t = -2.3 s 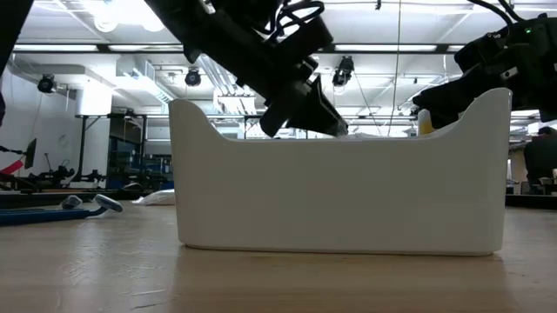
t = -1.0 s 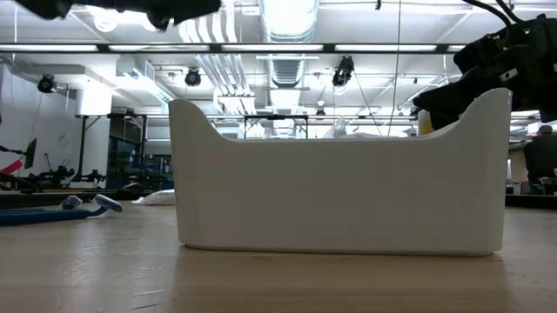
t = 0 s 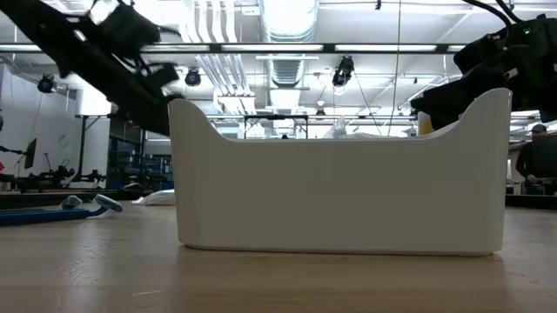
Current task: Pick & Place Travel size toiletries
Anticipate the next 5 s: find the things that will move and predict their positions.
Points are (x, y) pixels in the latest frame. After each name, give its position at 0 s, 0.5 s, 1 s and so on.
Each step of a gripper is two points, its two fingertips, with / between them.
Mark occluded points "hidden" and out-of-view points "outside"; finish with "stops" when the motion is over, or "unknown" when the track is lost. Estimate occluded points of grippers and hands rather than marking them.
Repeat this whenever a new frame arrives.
clear bag of cotton swabs: (164, 197) (165, 197) (165, 196) (168, 190) (172, 176) (173, 148) (193, 115) (217, 68) (234, 37) (261, 32) (288, 45)
robot's left gripper: (183, 135)/(190, 136) (177, 180)/(182, 183) (175, 196)/(178, 201) (179, 192)/(179, 193) (187, 167)/(187, 167) (188, 137)/(188, 137) (196, 105)/(196, 105) (220, 53)/(220, 53) (234, 20)/(234, 19) (257, 15)/(257, 14) (293, 5)/(293, 4)

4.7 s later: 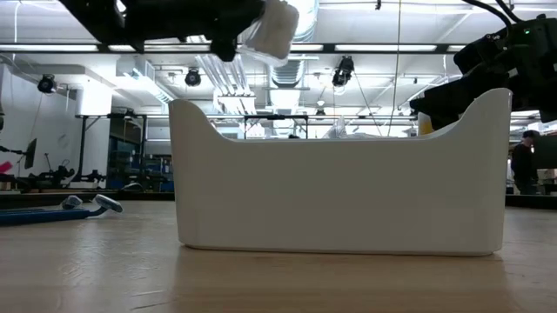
clear bag of cotton swabs: (272, 30) (298, 55) (300, 72) (301, 73) (299, 87) (299, 111) (304, 137) (306, 155) (306, 165) stops
robot's left gripper: (272, 9)/(271, 8) (299, 33)/(298, 32) (302, 51)/(301, 50) (302, 51)/(301, 50) (299, 60)/(299, 59) (302, 108)/(302, 108) (300, 125)/(300, 124) (300, 123)/(300, 116) (279, 66)/(275, 53) (223, 64)/(215, 47) (165, 130)/(158, 110)

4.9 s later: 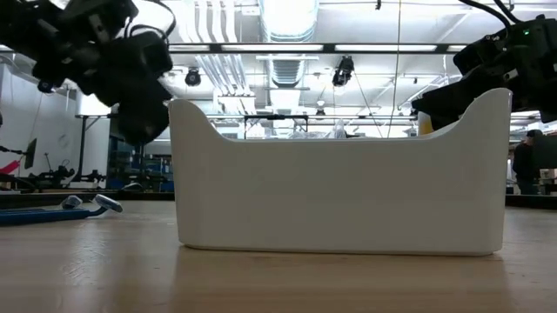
robot's left gripper: (181, 116)/(174, 96) (106, 158)/(101, 140) (34, 173)/(28, 161) (36, 195)/(30, 187) (62, 190)/(46, 181) (94, 145)/(75, 140) (83, 153)/(70, 154) (85, 153)/(74, 155) (66, 165)/(53, 167) (60, 167)/(47, 169) (21, 192)/(10, 194)

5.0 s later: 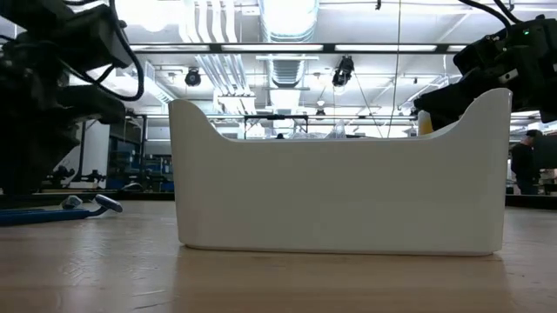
blue disposable razor: (37, 209) (37, 209) (37, 209) (36, 209) (35, 209) (43, 203) (62, 190) (103, 146) (157, 77) (205, 44) (241, 35)
blue disposable razor: (59, 213) (59, 213) (59, 213) (59, 213) (59, 213) (64, 213) (76, 214) (85, 214) stops
robot's left gripper: (21, 192)/(10, 194) outside (2, 198)/outside outside outside (7, 242)/outside (43, 217)/(33, 217) (123, 148)/(111, 148) (178, 82)/(167, 78) (245, 25)/(239, 19) (270, 19)/(266, 14)

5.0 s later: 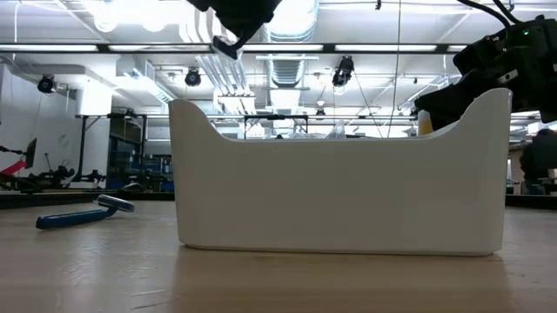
blue disposable razor: (241, 35) (259, 27) (317, 43) (329, 74) (342, 104) hidden hidden hidden hidden hidden hidden
robot's left gripper: (270, 19)/(266, 14) (283, 12)/(280, 8) (321, 48)/(319, 45) (353, 58)/(352, 55) (351, 102)/(351, 99) (326, 164)/(327, 163) (309, 191)/(309, 191) (306, 198)/(306, 199) stops

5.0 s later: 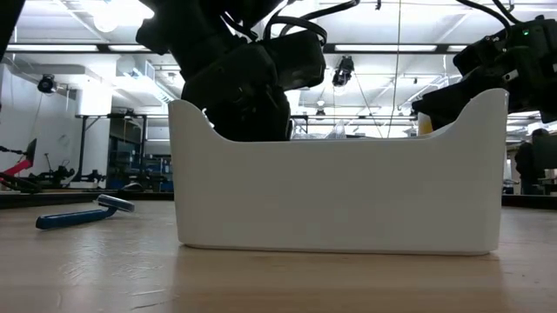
robot's left gripper: (306, 199)/(306, 200) (311, 195)/(314, 196) (332, 170)/(335, 165) (324, 114)/(324, 102) (293, 33)/(289, 13) (265, 31)/(264, 8) (194, 66)/(191, 50) (126, 113)/(118, 100) (122, 129)/(99, 119) (146, 131)/(116, 139) (108, 137)/(72, 145)

